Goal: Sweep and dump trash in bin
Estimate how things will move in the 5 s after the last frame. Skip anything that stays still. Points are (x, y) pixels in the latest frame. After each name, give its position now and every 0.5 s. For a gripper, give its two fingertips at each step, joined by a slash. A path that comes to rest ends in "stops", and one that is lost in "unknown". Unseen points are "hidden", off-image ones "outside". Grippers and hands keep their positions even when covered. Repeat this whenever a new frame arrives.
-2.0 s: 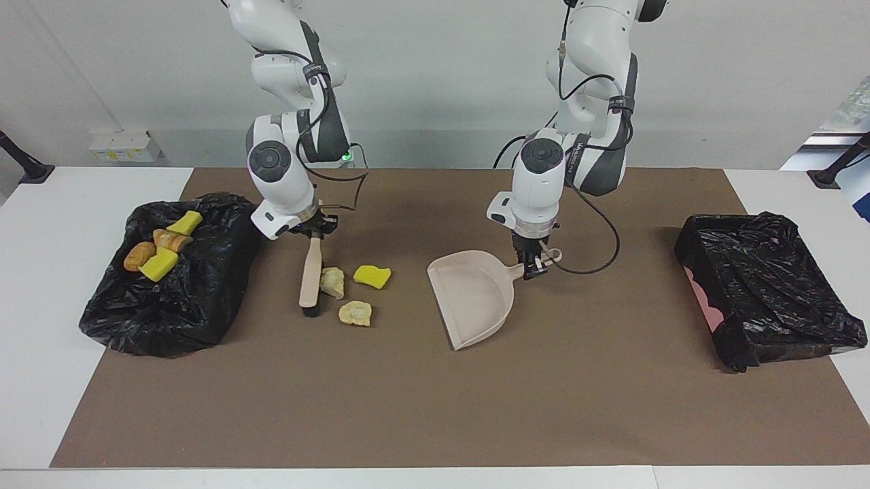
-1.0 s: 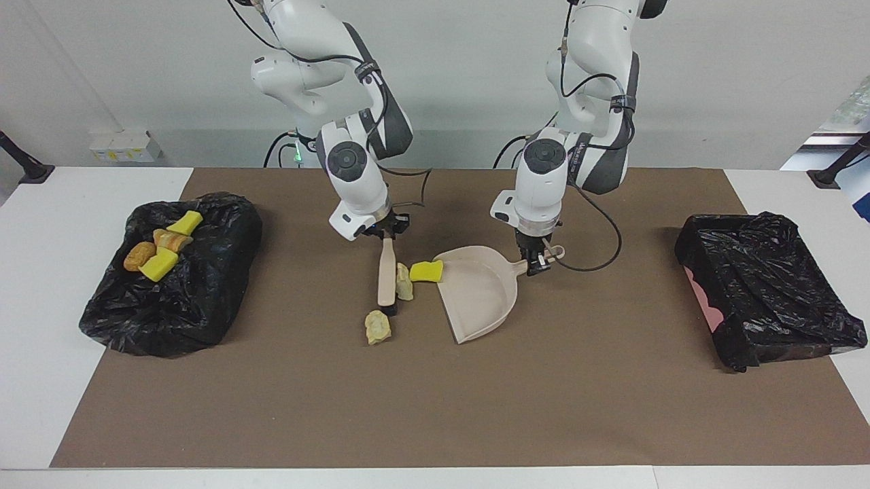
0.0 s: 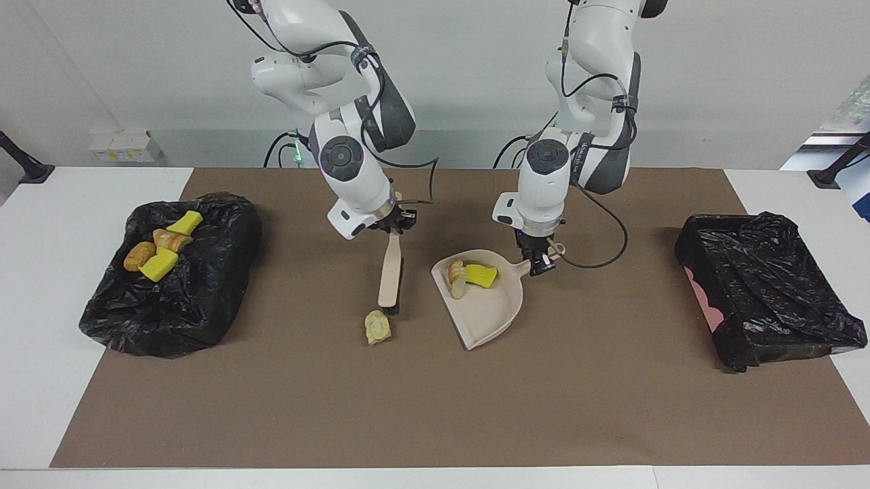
beige hand brush: (391, 270) (338, 297) (382, 298) (435, 281) (432, 280) (419, 274) (443, 250) (463, 231) (473, 219) stops
beige dustpan: (484, 295) (488, 301) (488, 302) (488, 302) (495, 299) (549, 292) (651, 282) (755, 267) (819, 259) (846, 252) (840, 246)
yellow sponge piece: (481, 276) (484, 281) (486, 281) (498, 284) (517, 290) (571, 284) (674, 270) (776, 252) (831, 247) (812, 263) (791, 276)
oblong bread piece: (457, 278) (461, 286) (462, 285) (471, 281) (492, 276) (544, 268) (639, 258) (735, 245) (789, 240) (777, 251) (763, 259)
rounded bread piece: (378, 327) (378, 327) (405, 317) (463, 299) (483, 295) (534, 287) (631, 279) (730, 266) (783, 262) (770, 270) (756, 276)
robot's left gripper: (527, 265)/(534, 275) (530, 266)/(538, 275) (530, 266)/(538, 275) (530, 266)/(538, 274) (533, 266)/(541, 275) (582, 260)/(590, 271) (701, 245)/(713, 254) (796, 225)/(812, 232) outside outside outside
robot's right gripper: (389, 232)/(399, 232) (333, 257)/(343, 256) (368, 265)/(378, 263) (428, 245)/(437, 242) (413, 253)/(422, 250) (398, 246)/(408, 244) (439, 213)/(448, 212) (466, 193)/(474, 193) (455, 198)/(479, 197) (433, 198)/(470, 199) (374, 204)/(416, 202)

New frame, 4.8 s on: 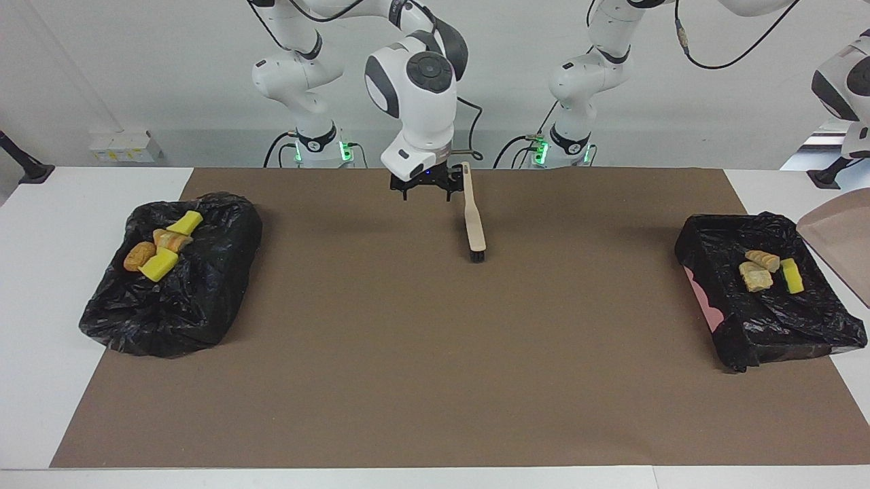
beige dustpan: (862, 244) (816, 247) (731, 275) (635, 324) (553, 344) (525, 347) (506, 358) (493, 358) stops
robot's left gripper: outside outside (781, 224)/(796, 233) (652, 265)/(667, 271) (555, 284)/(569, 286) (513, 289)/(528, 290) (488, 305)/(502, 305) (482, 304)/(495, 304) (476, 299)/(512, 299) (539, 279)/(582, 280) (650, 230)/(698, 234)
robot's right gripper: (406, 198)/(446, 199) (339, 215)/(382, 210) (260, 214)/(307, 210) (227, 208)/(274, 208) (205, 194)/(253, 196) (204, 194)/(252, 196) (211, 192)/(260, 193) (201, 189)/(250, 191) stops

